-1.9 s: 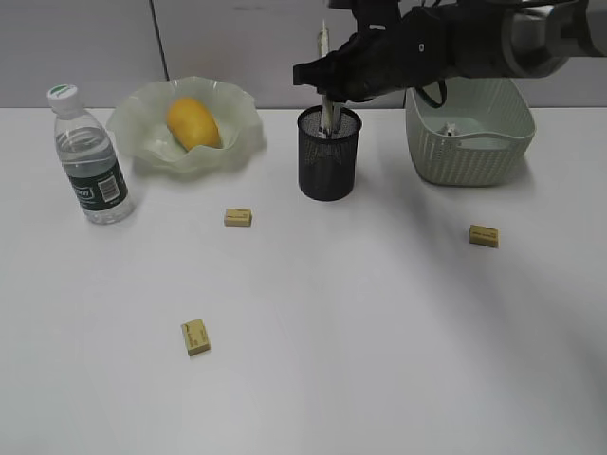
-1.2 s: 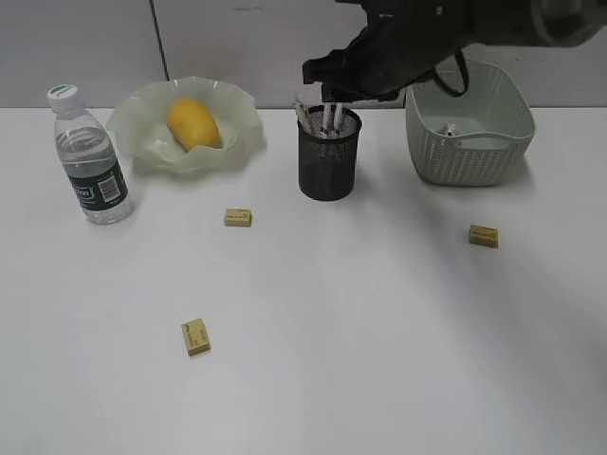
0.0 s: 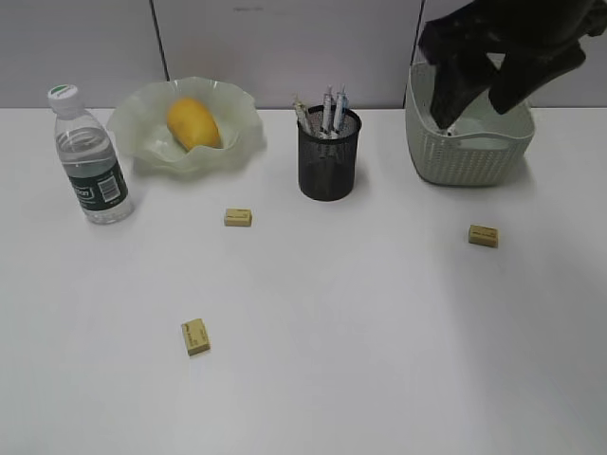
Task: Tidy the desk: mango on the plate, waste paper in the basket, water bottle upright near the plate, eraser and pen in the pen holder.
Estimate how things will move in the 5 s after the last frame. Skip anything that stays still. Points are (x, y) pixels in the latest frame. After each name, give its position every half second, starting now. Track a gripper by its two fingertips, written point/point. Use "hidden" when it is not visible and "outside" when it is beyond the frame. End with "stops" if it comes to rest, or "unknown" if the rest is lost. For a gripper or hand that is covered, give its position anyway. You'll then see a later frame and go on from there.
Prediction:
robot's left gripper: outside outside outside outside outside outside (69, 274)/(107, 314) (138, 281)/(163, 332) (178, 298)/(198, 344) (184, 312)/(200, 358) (188, 318)/(200, 356)
robot's right gripper: (440, 114)/(493, 103) (551, 236)/outside outside outside stops

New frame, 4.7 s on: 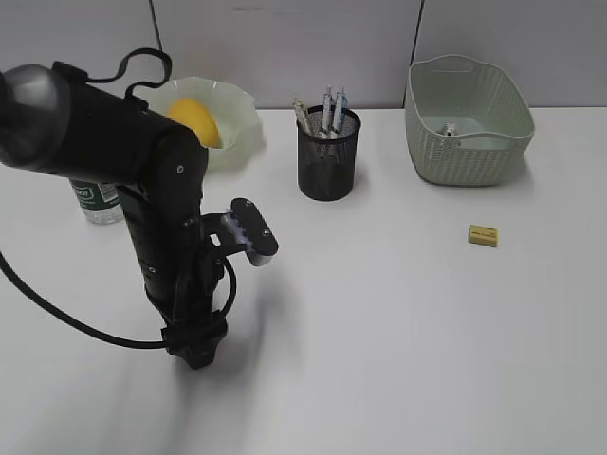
robot's left gripper: (185, 316)/(201, 362) (188, 320)/(197, 348) (193, 316)/(203, 338) (232, 183)/(246, 203) (285, 68)/(304, 85) (317, 70)/(339, 77) (321, 87)/(343, 92) (316, 84)/(348, 89) (317, 80)/(353, 87) (279, 112)/(316, 127) (189, 127)/(227, 145)

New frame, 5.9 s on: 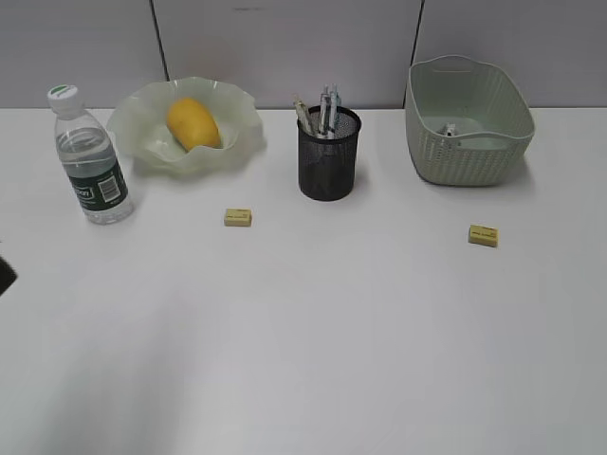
robot's right gripper: outside outside outside outside outside outside outside outside (600, 265)/outside (452, 223)/(499, 219) (465, 213)/(510, 216)

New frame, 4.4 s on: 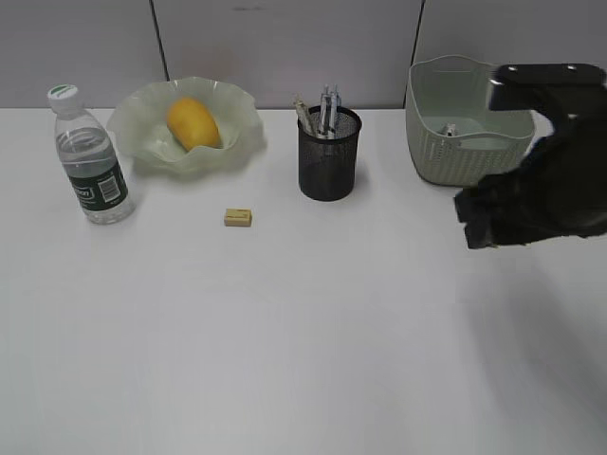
yellow eraser: (483, 236) (483, 236) (483, 236) (483, 236) (484, 236) (486, 234) (472, 187) (371, 63) (343, 81) hidden hidden
robot's right gripper: (472, 234)/(522, 230) (448, 204)/(493, 207) (486, 231)/(542, 239) (469, 223)/(521, 231) (464, 236)/(512, 243) (474, 238)/(500, 242) (457, 186)/(484, 190) (352, 58)/(378, 61) (328, 81)/(352, 82) (316, 109)/(347, 108) (313, 89)/(357, 85)

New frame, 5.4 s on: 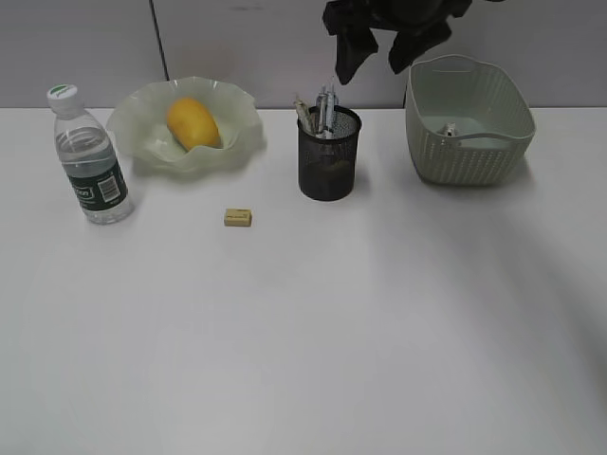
robot's left gripper: outside outside outside outside outside outside outside outside outside/(26, 146) (140, 180)/(179, 180) (192, 182)/(229, 184)
robot's right gripper: (343, 74)/(390, 66) (380, 106)/(430, 94) (451, 195)/(505, 178) (538, 231)/(598, 209) outside outside stops

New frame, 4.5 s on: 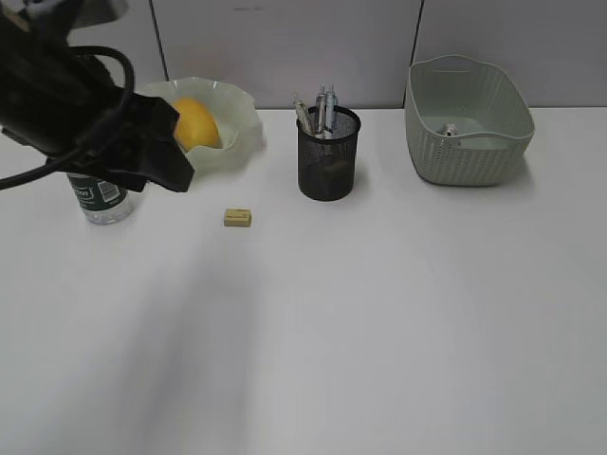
yellow eraser: (238, 217) (238, 217) (238, 217) (238, 217) (238, 217) (233, 214) (227, 210) (250, 145) (287, 72) (338, 69) (326, 97)
robot's left gripper: (143, 179)/(182, 180) (193, 183)/(230, 186) (213, 185)/(246, 190) (216, 202)/(259, 209) (215, 208)/(257, 213) (219, 218)/(251, 222) (220, 217)/(242, 220) (236, 138)/(260, 139) (280, 78)/(305, 73) (330, 76)/(355, 68) (318, 99)/(341, 95)

